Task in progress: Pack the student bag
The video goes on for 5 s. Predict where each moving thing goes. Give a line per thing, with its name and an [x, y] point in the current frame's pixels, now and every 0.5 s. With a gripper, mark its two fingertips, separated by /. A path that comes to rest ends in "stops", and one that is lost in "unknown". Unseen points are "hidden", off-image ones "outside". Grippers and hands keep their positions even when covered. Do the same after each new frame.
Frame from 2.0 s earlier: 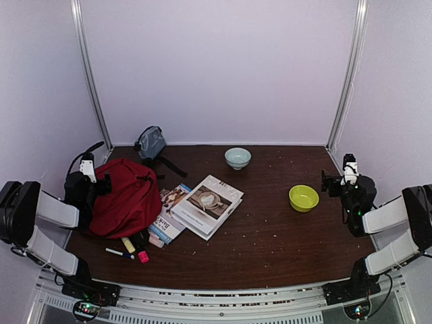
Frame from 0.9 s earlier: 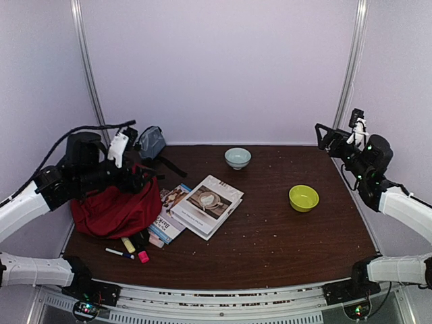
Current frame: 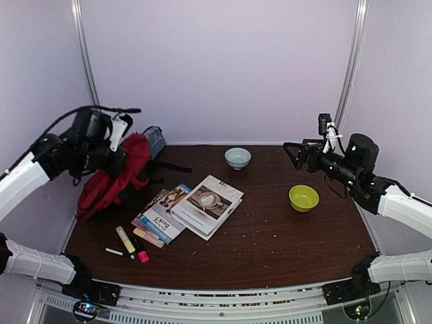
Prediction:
red backpack: [113, 177] [193, 179] [214, 223] [215, 223] [215, 220] [217, 211] [220, 207] [228, 218] [229, 225] [229, 224] [221, 210]
white book with coffee cup cover: [207, 207] [213, 209] hidden hidden hidden hidden hidden hidden [213, 198] [213, 198] hidden
robot's left gripper: [123, 155]/[124, 156] [199, 151]/[200, 153] [249, 221]/[245, 248] [190, 166]/[208, 179] [190, 180]/[208, 193] [200, 156]/[214, 183] [189, 109]/[201, 155] [206, 129]/[209, 177] [229, 162]/[229, 204] [227, 187]/[228, 189] [209, 178]/[209, 179]
robot's right gripper: [284, 145]/[302, 142] [283, 132]/[301, 132] [283, 158]/[303, 158] [257, 213]/[276, 210] [251, 225]/[262, 223] [252, 179]/[253, 178] [269, 175]/[269, 172] [261, 186]/[260, 184] [261, 186]/[260, 184] [258, 178]/[258, 172] [272, 150]/[277, 137]

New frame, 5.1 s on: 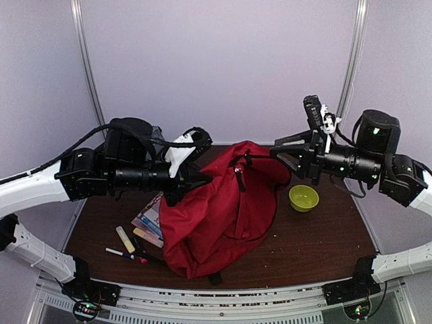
red backpack: [219, 207] [218, 207] [219, 208] [214, 208] [208, 207] [205, 207] [205, 207] [205, 208] [205, 208] [207, 207] [217, 201]
robot's left gripper: [210, 176]/[210, 178] [212, 176]/[212, 178] [215, 179]/[216, 180] [212, 179]/[213, 181] [192, 175]/[193, 177] [189, 175]/[189, 176] [189, 175]/[190, 176] [191, 176]/[192, 178] [191, 176]/[192, 178] [192, 176]/[192, 178] [197, 178]/[198, 180]
robot's right gripper: [268, 153]/[273, 145] [248, 165]/[255, 161] [238, 157]/[247, 152] [243, 158]/[243, 158] [278, 160]/[278, 160] [266, 179]/[266, 179] [264, 178]/[270, 175] [256, 171]/[261, 170] [259, 170]/[266, 172] [263, 168]/[264, 168] [278, 133]/[279, 133]

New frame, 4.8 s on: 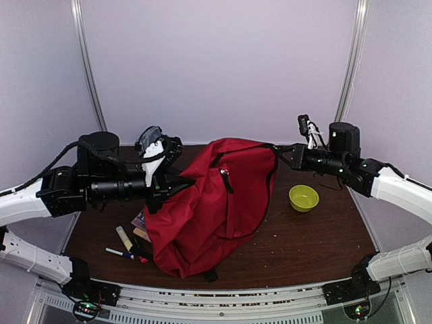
red backpack: [209, 206] [232, 193] [216, 198] [216, 199] [227, 203] [231, 209] [224, 203] [223, 192] [240, 186] [248, 192] [242, 197]
robot's left gripper: [193, 179]/[194, 180] [208, 178]/[214, 208] [199, 132]/[210, 174] [222, 126]/[234, 155] [204, 128]/[210, 151] [220, 149]/[222, 160] [222, 150]/[222, 151] [191, 129]/[192, 130] [208, 170]/[208, 171] [221, 186]/[224, 212] [210, 109]/[232, 140]
robot's right gripper: [277, 152]/[277, 152] [274, 119]/[274, 119] [248, 145]/[248, 144] [244, 156]/[244, 155] [244, 156]/[244, 155] [244, 156]/[244, 155] [247, 153]/[247, 152] [286, 128]/[286, 128] [283, 114]/[284, 114] [265, 118]/[266, 118] [263, 124]/[263, 123]

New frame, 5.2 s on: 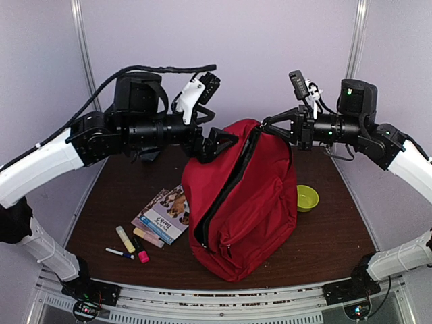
red backpack: [240, 199] [237, 200] [229, 199] [228, 197] [223, 176] [233, 199] [244, 214] [251, 220] [257, 215] [265, 203] [251, 191]
robot's left gripper: [216, 118]/[238, 141] [237, 147]/[244, 156] [218, 149]/[219, 150] [213, 151]/[214, 152] [212, 128]/[213, 129] [180, 128]/[193, 141] [175, 91]/[193, 116] [226, 125]/[231, 147] [246, 134]/[247, 167] [247, 101]/[252, 139] [246, 136]/[247, 137]
robot's right gripper: [263, 124]/[263, 124] [266, 129]/[266, 129] [287, 145]/[288, 145] [289, 153]/[290, 153] [286, 142]/[286, 142] [272, 142]/[272, 142] [267, 143]/[267, 143] [265, 148]/[265, 148] [259, 140]/[259, 140] [264, 125]/[263, 125] [266, 118]/[266, 118]

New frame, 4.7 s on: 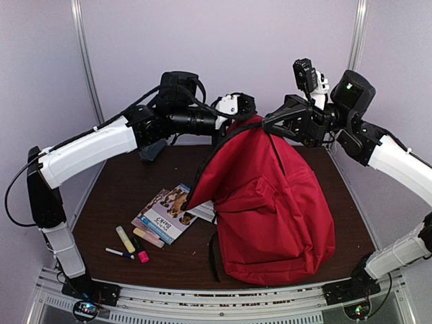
red backpack: [266, 206] [244, 184] [225, 172] [215, 179] [206, 185] [203, 187] [203, 186] [224, 165] [241, 197] [241, 228] [238, 245]
robot's left gripper: [255, 115]/[258, 143] [228, 124]/[229, 125] [197, 120]/[197, 120] [188, 123]/[189, 124] [174, 109]/[175, 110] [175, 110]/[176, 110] [174, 109]/[175, 109] [151, 117]/[152, 118] [186, 184]/[191, 215] [177, 159]/[189, 190] [209, 184]/[217, 205]
robot's right gripper: [264, 124]/[263, 123] [268, 119]/[268, 119] [273, 132]/[273, 131] [271, 139]/[273, 138] [277, 153]/[278, 141] [224, 230]/[232, 198] [203, 234]/[213, 216] [288, 114]/[289, 114] [256, 112]/[256, 111] [211, 181]/[211, 180] [210, 178]/[210, 177]

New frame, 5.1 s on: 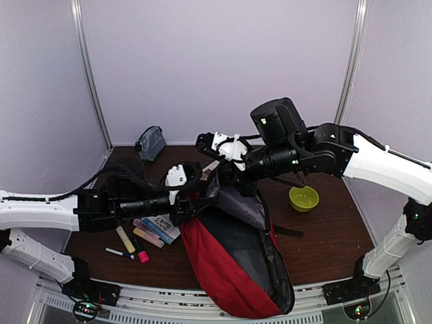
red backpack: [238, 245] [233, 241] [229, 238] [226, 218] [229, 198] [233, 212] [234, 216] [234, 216] [235, 217] [236, 218] [238, 220]
robot's left gripper: [210, 187]/[216, 201] [201, 196]/[201, 197] [194, 198]/[195, 199] [186, 188]/[186, 188] [191, 132]/[192, 133] [209, 187]/[219, 207] [155, 159]/[169, 166] [142, 217]/[156, 214] [143, 211]/[157, 208] [138, 215]/[152, 213] [147, 216]/[159, 215]
robot's right gripper: [210, 178]/[210, 177] [241, 184]/[253, 161] [240, 207]/[253, 197] [239, 148]/[239, 148] [256, 84]/[256, 84] [252, 153]/[252, 153] [262, 156]/[262, 155] [266, 153]/[267, 153] [266, 157]/[266, 157] [272, 156]/[273, 156] [275, 160]/[275, 160]

